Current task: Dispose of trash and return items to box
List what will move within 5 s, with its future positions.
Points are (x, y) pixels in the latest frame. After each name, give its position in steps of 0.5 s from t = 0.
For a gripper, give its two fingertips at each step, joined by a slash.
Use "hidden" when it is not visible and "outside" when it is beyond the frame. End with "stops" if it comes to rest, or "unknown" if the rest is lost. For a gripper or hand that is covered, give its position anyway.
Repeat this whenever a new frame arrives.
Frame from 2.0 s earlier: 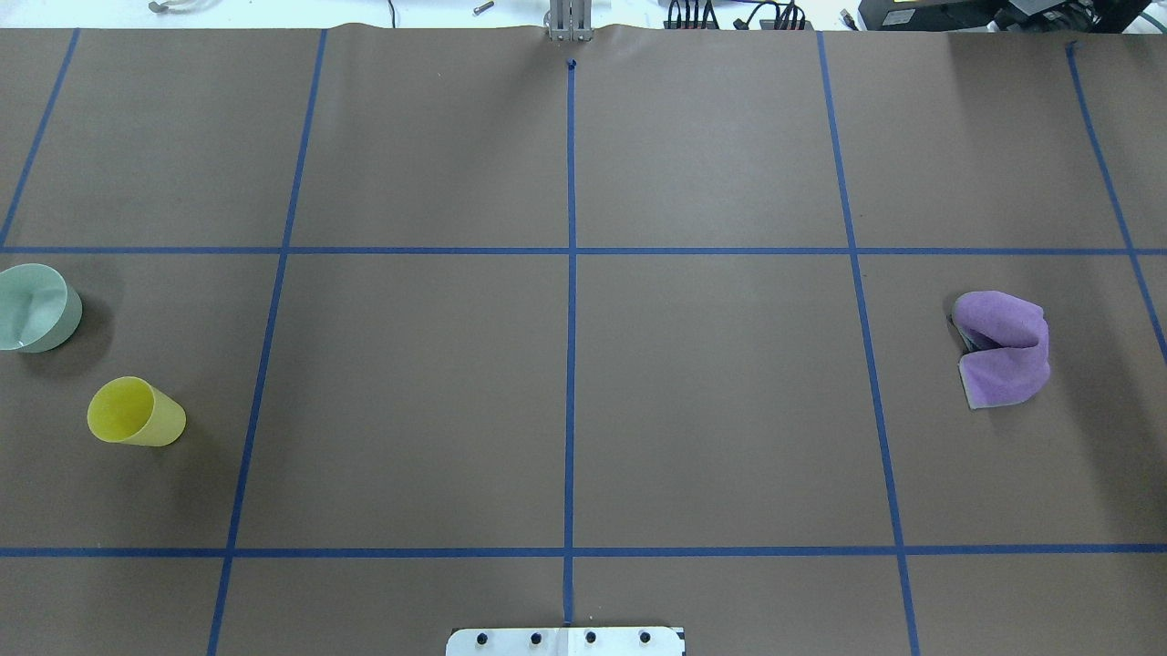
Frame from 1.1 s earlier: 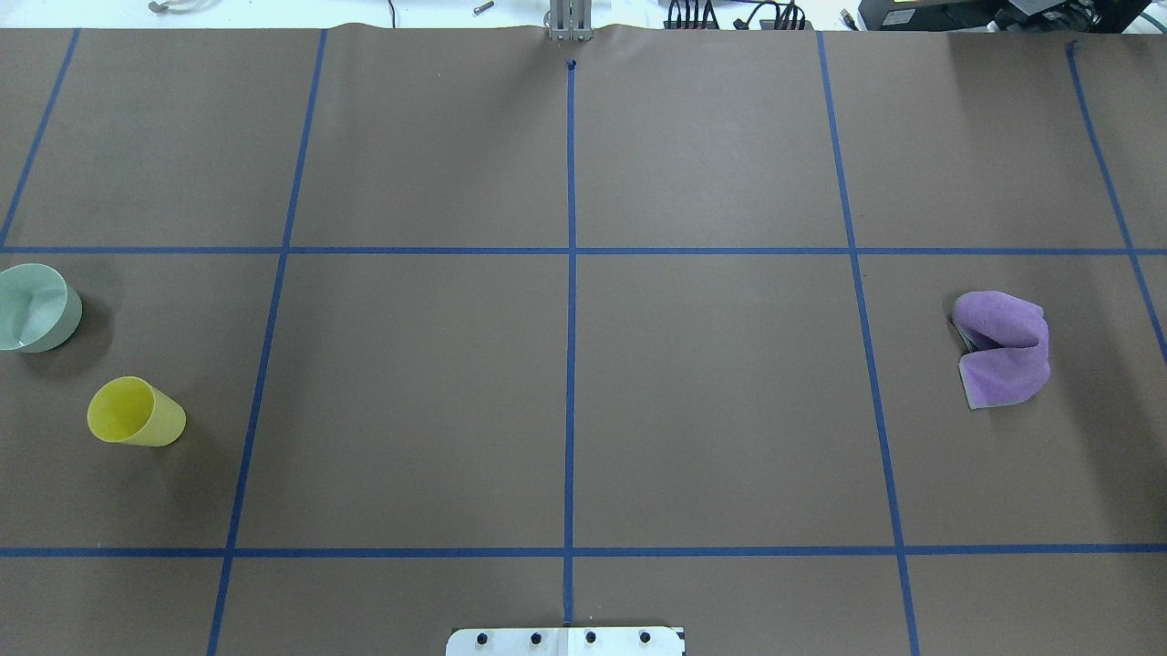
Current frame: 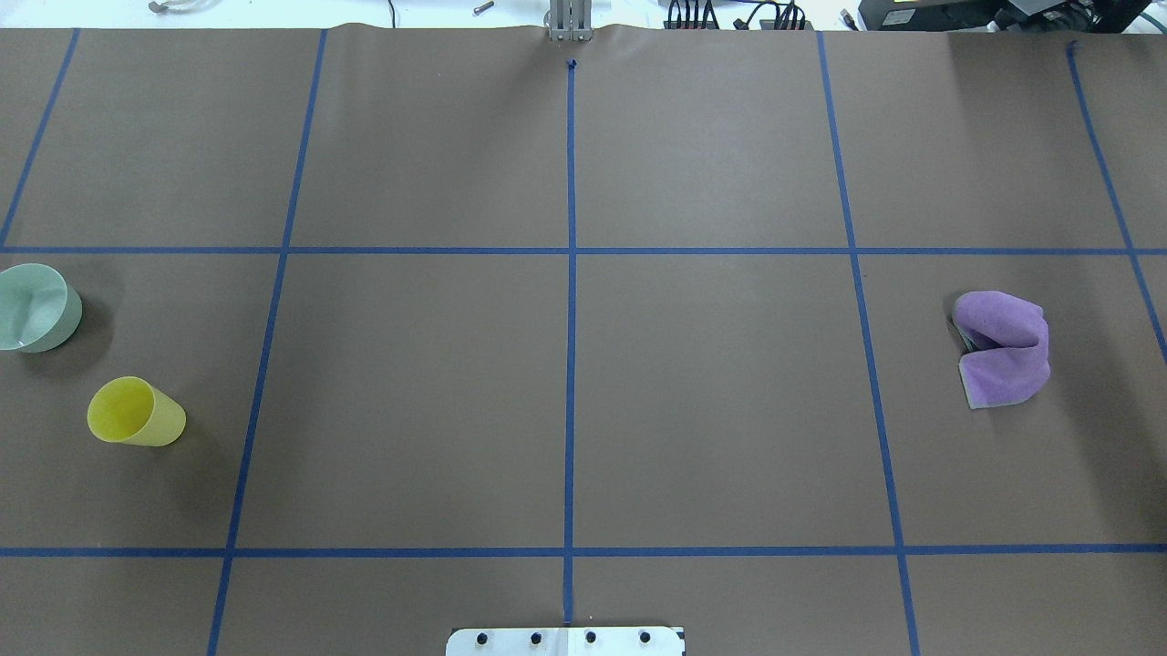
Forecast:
yellow cup: (135, 412) (135, 412) (135, 412) (135, 412) (135, 412) (135, 412) (135, 412) (138, 414) (93, 403) (7, 357) hidden
left gripper: outside outside outside outside outside (121, 407)/(54, 430) (129, 412)/(77, 428) (117, 422)/(102, 427) (67, 412)/(54, 415) outside outside
right gripper: outside outside outside outside outside outside outside outside (1138, 290)/(1165, 282) (1067, 288)/(1142, 281) (1015, 300)/(1090, 291)

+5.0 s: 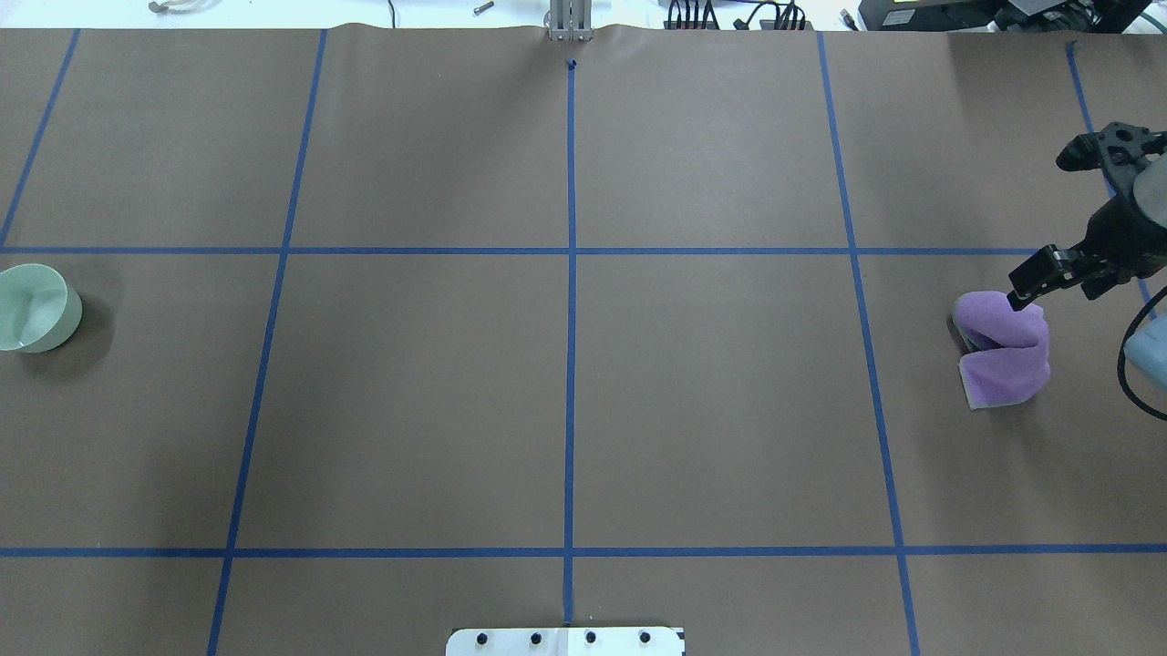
purple cloth: (1003, 348) (1004, 347) (1004, 347) (1005, 346) (1032, 300) (1061, 280) (1086, 260) (1112, 245) hidden hidden hidden
right gripper: (1012, 301)/(1087, 292) (1018, 307)/(1071, 302) (1024, 313)/(1055, 312) (1031, 318)/(1040, 322) (1074, 274)/(1083, 277) (1110, 249)/(1119, 252) (1142, 229)/(1151, 232) outside outside outside outside

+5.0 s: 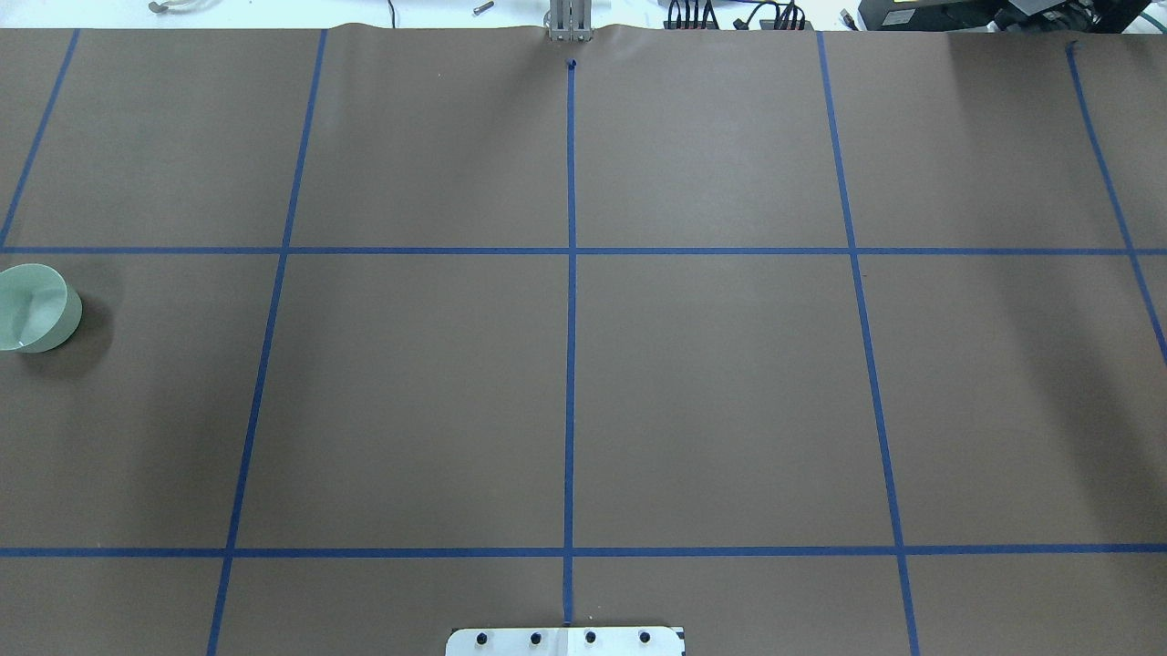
pale green bowl: (33, 308) (33, 308) (33, 308) (33, 308) (33, 308) (33, 308) (33, 308) (37, 306) (47, 304) (47, 297) (31, 281)
left gripper: outside outside outside (9, 228)/(0, 276) (20, 271)/(0, 314) (18, 280)/(0, 320) (16, 297)/(0, 321) (15, 308)/(1, 317) (17, 311)/(6, 317) (26, 313)/(15, 319) outside

